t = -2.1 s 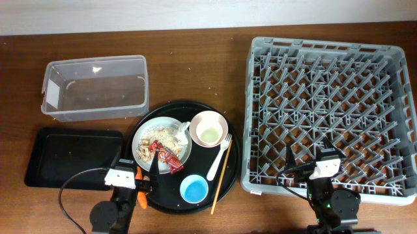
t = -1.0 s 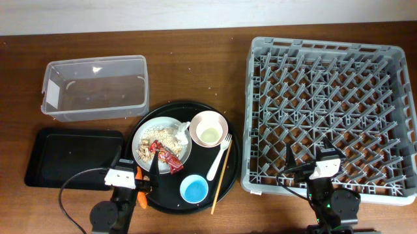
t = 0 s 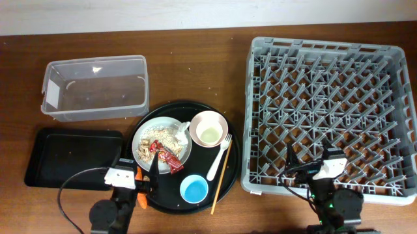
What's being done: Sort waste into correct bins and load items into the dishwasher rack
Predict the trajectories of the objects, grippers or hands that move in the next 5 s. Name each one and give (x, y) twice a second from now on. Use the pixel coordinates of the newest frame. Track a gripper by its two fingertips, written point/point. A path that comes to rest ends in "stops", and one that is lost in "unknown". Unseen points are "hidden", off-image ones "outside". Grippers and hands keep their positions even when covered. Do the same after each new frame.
red wrapper: (167, 157) (167, 157) (167, 157) (167, 157) (167, 157) (167, 160) (151, 126) (128, 97) (122, 91) stops
robot's left gripper: (121, 148)/(156, 153) (120, 144)/(155, 148) (120, 130)/(156, 132) (145, 152)/(176, 146) (158, 154)/(175, 146) (168, 154)/(169, 153) (154, 118)/(154, 118) (117, 87)/(133, 81) (155, 115)/(173, 114) (170, 136)/(185, 138) (174, 137)/(184, 138)

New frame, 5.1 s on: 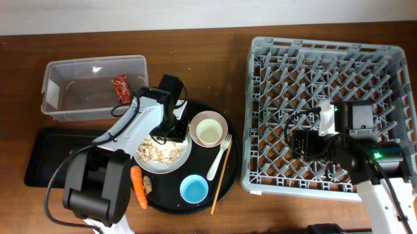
red wrapper: (121, 88) (121, 88) (121, 88) hidden hidden hidden (122, 93) (119, 96) stops
crumpled white tissue: hidden hidden hidden hidden hidden (157, 107) (111, 99) hidden (101, 106) stops
white cup: (209, 132) (209, 132) (209, 132) (209, 132) (209, 132) (209, 132) (209, 132) (209, 132) (209, 132) (208, 131) (220, 123)
robot's left gripper: (174, 139)/(183, 140) (175, 128)/(185, 130) (174, 135)/(184, 137) (177, 134)/(182, 135) (179, 140)/(179, 140) (154, 104)/(154, 104) (112, 92)/(133, 89) (129, 91)/(149, 88) (192, 119)/(209, 121) (200, 132)/(203, 132) (197, 109)/(197, 109)

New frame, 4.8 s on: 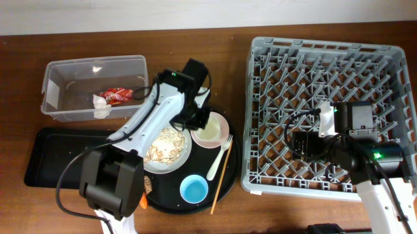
white cup: (208, 129) (237, 112) (244, 109) (245, 109) (244, 111) (271, 118) (316, 128) (362, 138) (381, 148) (380, 154) (379, 156)
robot's left gripper: (197, 127)/(197, 127) (225, 110)/(225, 110) (234, 105)/(234, 105) (235, 105)/(235, 105) (237, 106)/(237, 106) (217, 109)/(219, 111) (164, 105)/(165, 105) (142, 106)/(142, 106) stops
robot's right gripper: (291, 143)/(325, 144) (264, 123)/(289, 114) (250, 129)/(256, 114) (251, 123)/(255, 107) (252, 121)/(255, 109) (253, 115)/(258, 106) (292, 114)/(308, 112) (373, 125)/(391, 134) (386, 142)/(402, 153) (381, 145)/(396, 157) (372, 140)/(399, 162)

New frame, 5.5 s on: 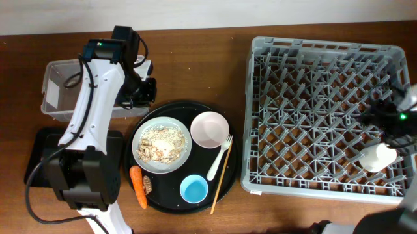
blue cup: (194, 189) (194, 189) (194, 189) (194, 189) (194, 189) (194, 188) (196, 179) (219, 142) (237, 120) (249, 121) (258, 120)
robot's left gripper: (147, 106)/(150, 106) (177, 122)/(187, 123) (179, 146)/(189, 147) (174, 154)/(183, 156) (173, 180)/(182, 181) (180, 185)/(186, 186) (182, 188)/(182, 188) (199, 137)/(199, 137) (229, 114)/(229, 114) (238, 117)/(238, 117) (252, 116)/(252, 116)
robot's right gripper: (355, 118)/(379, 136) (286, 120)/(315, 122) (285, 124)/(315, 125) (290, 127)/(321, 128) (290, 128)/(321, 128) (290, 128)/(322, 129) (290, 128)/(322, 129) (289, 121)/(320, 121) (281, 110)/(298, 106) (267, 117)/(280, 107) (251, 127)/(260, 114)

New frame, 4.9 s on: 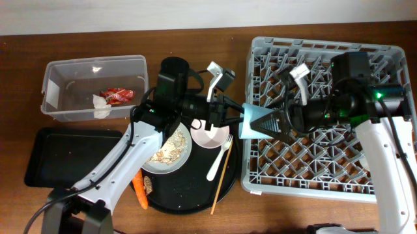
blue cup: (258, 122) (256, 116) (251, 113) (247, 109) (301, 108) (355, 112) (374, 122) stops
robot's left gripper: (252, 116)/(252, 116) (247, 110)/(247, 110) (241, 108)/(241, 108) (233, 106)/(236, 108) (207, 116)/(212, 117) (205, 118)/(210, 119) (202, 120)/(208, 121) stops
robot's right gripper: (252, 126)/(261, 113) (252, 126)/(261, 114) (251, 124)/(257, 114) (253, 122)/(259, 114) (296, 112)/(310, 110) (361, 119)/(380, 127) (371, 122)/(389, 133) (361, 111)/(390, 131) (363, 119)/(378, 129) (366, 111)/(382, 122) (364, 102)/(386, 118)

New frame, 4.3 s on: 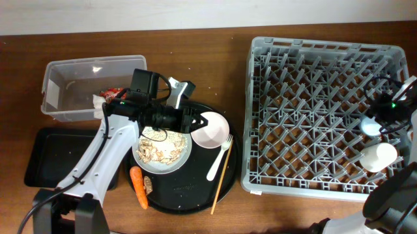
pink bowl: (209, 129) (209, 129) (209, 129) (209, 129) (209, 129) (209, 129) (235, 100) (334, 56) (393, 62) (390, 68) (383, 70)
robot's left gripper: (201, 121)/(207, 122) (201, 121)/(207, 122) (189, 127)/(199, 128) (134, 151)/(146, 147) (118, 151)/(132, 145) stops
robot's right gripper: (366, 112)/(381, 122) (372, 103)/(393, 118) (341, 95)/(361, 107) (236, 114)/(260, 101) (216, 117)/(229, 109) (222, 121)/(227, 118) (228, 112)/(228, 112) (374, 52)/(374, 52) (395, 69)/(395, 69) (391, 74)/(391, 74) (389, 72)/(389, 72)

